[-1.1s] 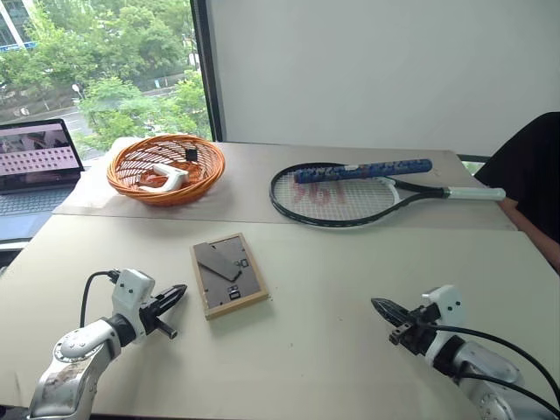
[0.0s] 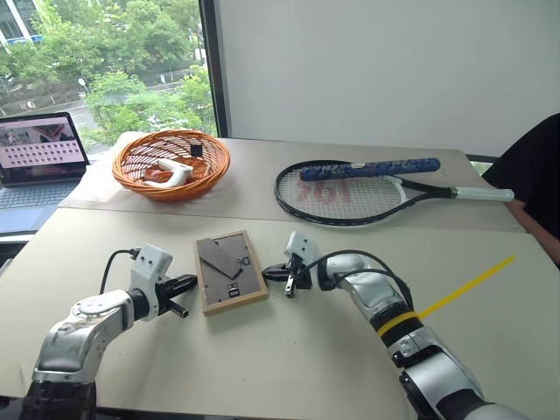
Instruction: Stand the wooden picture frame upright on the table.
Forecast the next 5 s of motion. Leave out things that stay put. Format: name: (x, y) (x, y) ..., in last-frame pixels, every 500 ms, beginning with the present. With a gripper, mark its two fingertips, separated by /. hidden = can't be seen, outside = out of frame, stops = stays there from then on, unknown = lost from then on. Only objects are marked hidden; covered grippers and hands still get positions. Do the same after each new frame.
wooden picture frame: (229, 271) (248, 293) (251, 301) (251, 301) (254, 299) (258, 297) (252, 281) (254, 275) (257, 269) (258, 264) (262, 265)
left gripper: (195, 276)/(197, 280) (218, 290)/(218, 294) (211, 312)/(211, 316) (207, 326)/(207, 329) (229, 326)/(227, 329) (248, 321)/(244, 325) (250, 303)/(244, 308) (250, 298)/(245, 302) (251, 292)/(246, 296) (250, 288)/(244, 291) (252, 287)/(246, 291)
right gripper: (262, 275)/(263, 271) (280, 309)/(281, 304) (327, 293)/(328, 291) (313, 303)/(315, 299) (305, 307)/(306, 303) (299, 304)/(300, 300) (311, 286)/(314, 281) (307, 276)/(312, 262) (303, 265)/(311, 242) (313, 250)/(320, 222) (287, 254)/(289, 225)

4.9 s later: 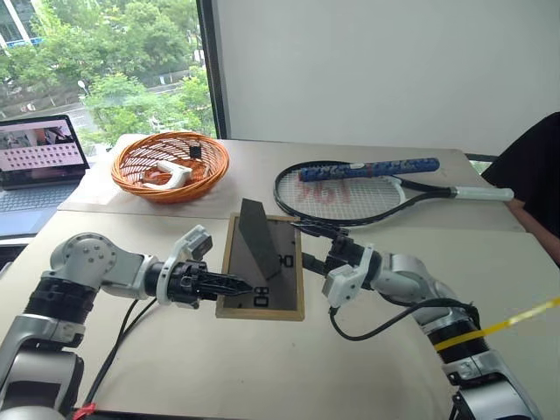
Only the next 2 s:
wooden picture frame: (263, 265) (259, 264) (263, 199) (271, 219) (273, 229)
left gripper: (253, 288)/(247, 291) (249, 283)/(244, 290) (202, 276)/(194, 265) (200, 273)/(187, 258) (198, 271)/(183, 255)
right gripper: (288, 255)/(291, 223) (284, 249)/(283, 231) (281, 232)/(283, 218) (280, 249)/(285, 242) (278, 260)/(284, 255)

